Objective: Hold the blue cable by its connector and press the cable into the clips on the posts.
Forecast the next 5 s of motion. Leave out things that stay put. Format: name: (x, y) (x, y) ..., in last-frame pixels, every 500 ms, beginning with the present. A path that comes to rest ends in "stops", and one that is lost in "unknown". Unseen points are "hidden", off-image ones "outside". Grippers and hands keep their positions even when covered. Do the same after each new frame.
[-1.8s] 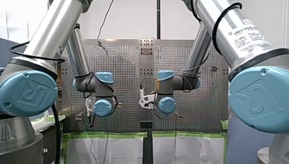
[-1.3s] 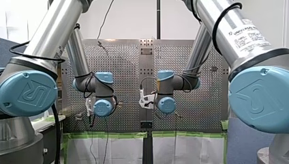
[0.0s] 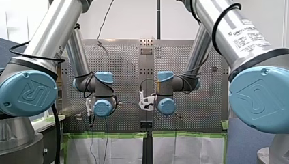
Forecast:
blue cable: (107, 128) (107, 130) (103, 132) (104, 132) (104, 129) (103, 119) (102, 108) (101, 99) (92, 90) (85, 92) (86, 91)
robot's left gripper: (114, 100) (114, 100) (112, 109) (111, 111) (112, 106) (110, 90) (110, 74) (106, 61) (101, 41) (95, 43) (92, 46)
robot's right gripper: (154, 99) (155, 113) (161, 124) (162, 125) (158, 112) (152, 92) (150, 69) (147, 47) (140, 46) (137, 45) (134, 43)

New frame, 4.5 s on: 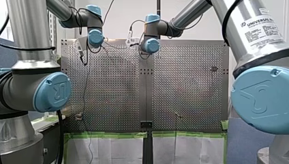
blue cable: (85, 92) (86, 91) (83, 91) (78, 91) (76, 91) (75, 91) (75, 91) (76, 91) (78, 90) stops
robot's left gripper: (95, 43) (92, 46) (87, 44) (79, 44) (79, 45) (79, 47) (82, 50) (84, 51) (86, 49) (87, 52) (88, 48)
robot's right gripper: (137, 45) (134, 43) (135, 42) (135, 43) (138, 43) (134, 42) (135, 43) (137, 46) (144, 47) (148, 46) (151, 47)

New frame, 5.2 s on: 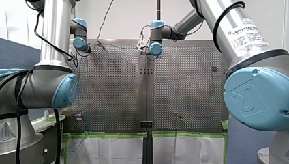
blue cable: (79, 87) (78, 87) (80, 88) (82, 88) (84, 87) (86, 86) (88, 86) stops
robot's left gripper: (88, 49) (87, 49) (88, 52) (89, 55) (92, 49) (92, 45) (95, 46) (93, 43) (94, 42) (95, 42) (96, 40)

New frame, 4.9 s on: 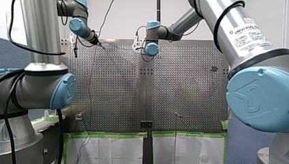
blue cable: (89, 86) (89, 86) (90, 86) (90, 86) (90, 86) (90, 86) (90, 86) (89, 86) (88, 86) (84, 79) (85, 75)
robot's left gripper: (96, 40) (99, 40) (101, 42) (103, 44) (106, 44) (108, 46) (110, 45) (110, 45) (111, 49) (116, 65) (119, 72)
robot's right gripper: (146, 49) (146, 49) (146, 49) (147, 49) (147, 50) (146, 52) (146, 53) (146, 54) (147, 58) (151, 69) (153, 78)

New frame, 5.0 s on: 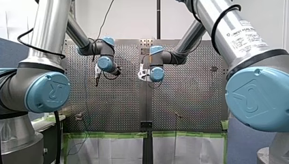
blue cable: (85, 75) (90, 74) (95, 74) (106, 81) (112, 85) (115, 87) (118, 88) (121, 89) (124, 90) (126, 90) (129, 90)
robot's left gripper: (119, 72) (121, 82) (127, 91) (130, 98) (135, 107) (140, 110) (147, 111) (156, 117) (159, 122) (163, 125) (168, 121)
robot's right gripper: (153, 78) (160, 86) (168, 99) (180, 116) (188, 119) (194, 118) (195, 115) (200, 119) (203, 123) (208, 121) (214, 119)

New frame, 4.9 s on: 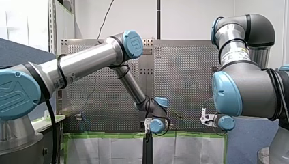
robot's left gripper: (168, 123) (170, 119) (170, 118) (168, 120) (167, 119) (166, 117) (167, 117) (166, 116) (164, 114) (162, 114) (163, 112)
robot's right gripper: (213, 120) (214, 118) (213, 116) (212, 120) (210, 119) (210, 118) (208, 120) (206, 116) (207, 112) (207, 110) (206, 110)

